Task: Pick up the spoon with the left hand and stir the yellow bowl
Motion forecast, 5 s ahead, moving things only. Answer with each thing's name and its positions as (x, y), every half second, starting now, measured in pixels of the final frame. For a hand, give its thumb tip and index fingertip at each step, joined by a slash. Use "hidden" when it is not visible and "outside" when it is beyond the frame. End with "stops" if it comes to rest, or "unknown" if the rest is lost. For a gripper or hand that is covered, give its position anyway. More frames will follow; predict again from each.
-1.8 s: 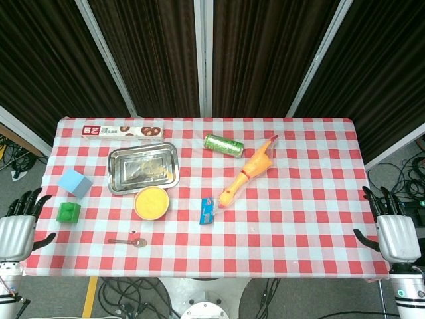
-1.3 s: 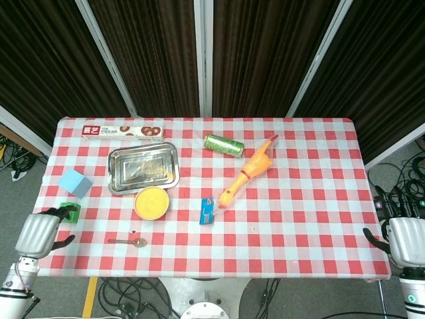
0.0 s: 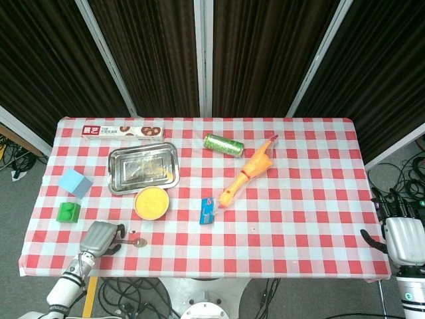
metal spoon: (129, 242) (129, 242) (127, 236) (135, 208) (143, 198) stops
left robot hand: (120, 245)/(123, 236) (120, 243)/(122, 237) (118, 236)/(120, 231) (124, 206)/(126, 201) (132, 197)/(134, 190) (134, 199)/(136, 192) (135, 199)/(137, 193) (138, 200)/(140, 194) stops
right robot hand: (361, 231)/(373, 189) (362, 231)/(374, 189) (365, 229)/(377, 188) (370, 226)/(384, 185) (373, 225)/(389, 183) (375, 224)/(392, 182) (378, 223)/(395, 182) (379, 224)/(397, 183) (380, 224)/(399, 183) stops

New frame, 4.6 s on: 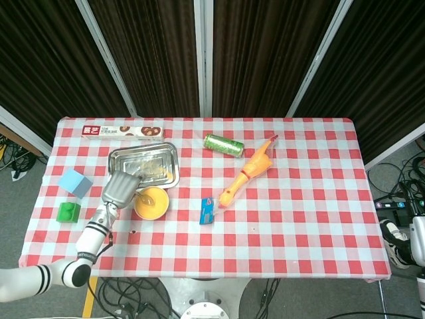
left robot hand: (134, 195)/(137, 191) (138, 197)/(142, 192) (144, 200)/(148, 194) (140, 198)/(144, 192) (137, 194)/(141, 189) (139, 195)/(143, 190) (141, 199)/(145, 194) (137, 196)/(140, 192) (135, 195)/(138, 190) (139, 198)/(143, 193) (143, 202)/(148, 196)

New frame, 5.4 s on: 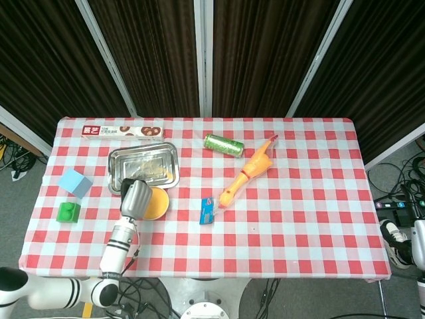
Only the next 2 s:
metal spoon: hidden hidden (145, 188) (137, 171) (136, 171)
left robot hand: (141, 200)/(146, 194) (145, 198)/(149, 191) (139, 188)/(143, 183) (131, 172)/(132, 167) (131, 174)/(133, 157)

